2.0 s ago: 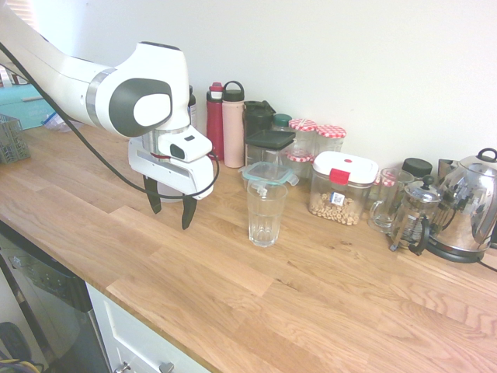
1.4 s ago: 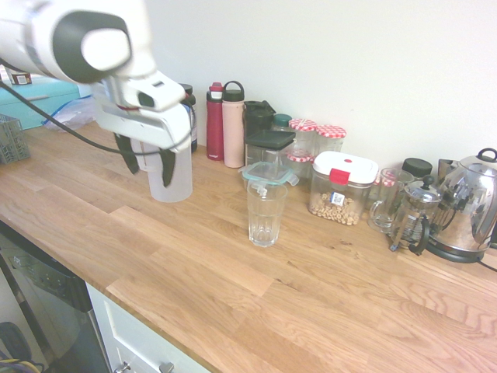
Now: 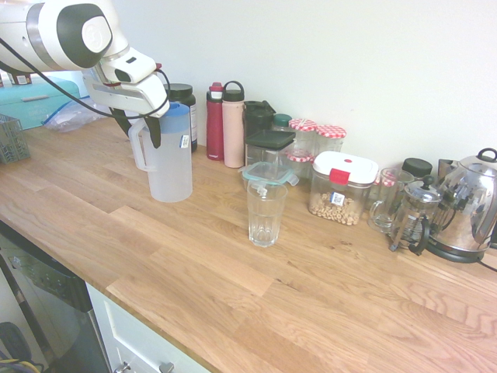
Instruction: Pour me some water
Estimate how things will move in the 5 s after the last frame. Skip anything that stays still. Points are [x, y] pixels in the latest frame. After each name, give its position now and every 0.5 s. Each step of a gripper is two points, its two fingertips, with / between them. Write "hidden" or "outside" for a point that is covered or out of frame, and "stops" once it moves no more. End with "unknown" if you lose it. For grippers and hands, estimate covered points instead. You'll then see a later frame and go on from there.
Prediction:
translucent pitcher with blue lid: [165, 152] [165, 152] [165, 152] [159, 135] [182, 130] [232, 137] [282, 144] [334, 179] [351, 213] [326, 216] [320, 213]
gripper: [159, 142]/[136, 136] [153, 142]/[138, 138] [149, 141]/[146, 140] [146, 131]/[143, 130] [171, 96]/[167, 96] [246, 67]/[242, 67] [316, 106]/[312, 107] [402, 152]/[398, 154] [378, 169]/[375, 171] [338, 172]/[335, 174] [324, 158]/[321, 160]

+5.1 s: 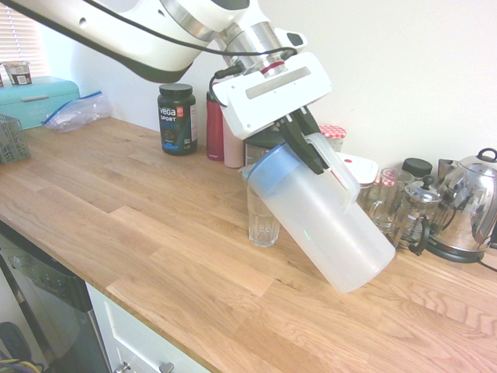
translucent pitcher with blue lid: [320, 211] [324, 199] [332, 200] [326, 176] [315, 143] [224, 76] [154, 73] [131, 112] [126, 140] [138, 143] [152, 142]
gripper: [321, 160]/[318, 162] [318, 146]/[316, 149] [325, 149]/[323, 151] [325, 150]/[323, 153] [329, 101]/[326, 104] [249, 21]/[245, 23] [155, 51]/[152, 52] [120, 107]/[117, 108] [113, 135]/[111, 135] [121, 137]/[119, 137] [145, 132]/[143, 133]

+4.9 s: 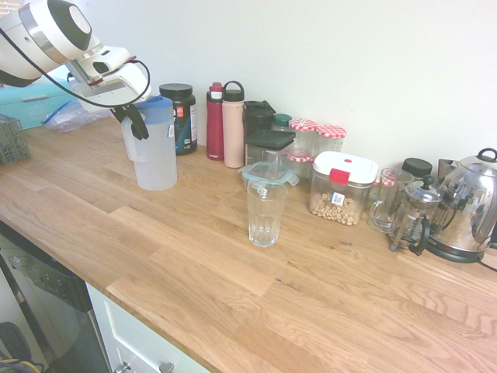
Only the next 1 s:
gripper: [144, 133]/[142, 133] [143, 134]/[142, 134] [139, 135]/[129, 135]

